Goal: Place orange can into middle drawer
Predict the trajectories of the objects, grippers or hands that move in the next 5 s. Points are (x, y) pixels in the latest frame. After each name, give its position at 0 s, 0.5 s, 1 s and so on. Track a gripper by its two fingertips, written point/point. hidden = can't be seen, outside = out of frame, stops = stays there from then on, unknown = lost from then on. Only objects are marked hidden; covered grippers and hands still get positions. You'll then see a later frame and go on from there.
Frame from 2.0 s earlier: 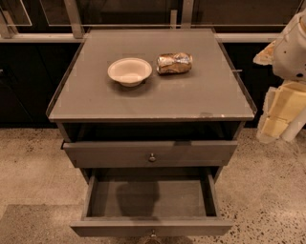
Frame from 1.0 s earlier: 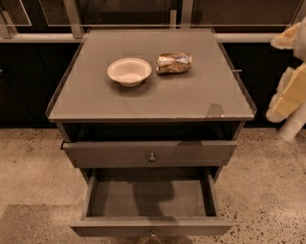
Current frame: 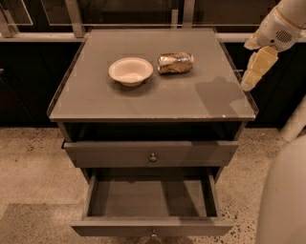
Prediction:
robot gripper: (245, 88)/(246, 46) (243, 79)/(249, 35) (245, 77)/(254, 33) (234, 70)/(242, 26) (220, 66)/(227, 22) (204, 69)/(210, 28) (188, 73)/(193, 35) (179, 77)/(182, 40) (173, 81)/(174, 47) (169, 84)/(171, 49) (166, 84)/(170, 50)

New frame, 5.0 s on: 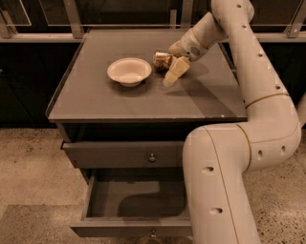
orange can: (170, 63) (165, 66) (164, 68) (164, 68) (168, 71) (175, 70) (183, 68) (176, 70) (173, 72) (170, 81) (167, 98)
white bowl: (130, 72) (125, 72) (121, 75) stops
robot gripper: (166, 84)/(170, 50) (164, 79)/(166, 58) (164, 79)/(165, 60) (165, 79)/(167, 60) (169, 81)/(170, 63) (175, 80)/(177, 62) (182, 78)/(185, 60) (175, 81)/(178, 62) (172, 82)/(175, 65) (168, 91)/(172, 73) (164, 109)/(169, 92)

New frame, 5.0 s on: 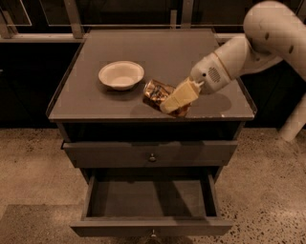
orange can: (167, 98) (161, 130) (161, 150) (165, 163) (169, 177) (180, 188) (184, 191) (182, 194) (177, 202) (178, 201) (182, 199)
robot gripper: (164, 109)/(169, 92) (157, 141)/(164, 123) (157, 161)/(164, 143) (160, 175)/(168, 156) (164, 189)/(171, 170) (173, 197)/(181, 182) (177, 200)/(185, 187) (175, 201)/(183, 190) (171, 208)/(178, 199) (171, 207)/(179, 198) (175, 203)/(182, 196)

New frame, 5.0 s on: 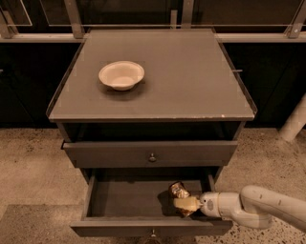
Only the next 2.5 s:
orange can: (182, 199) (183, 199) (184, 199) (183, 199) (176, 204) (169, 208)

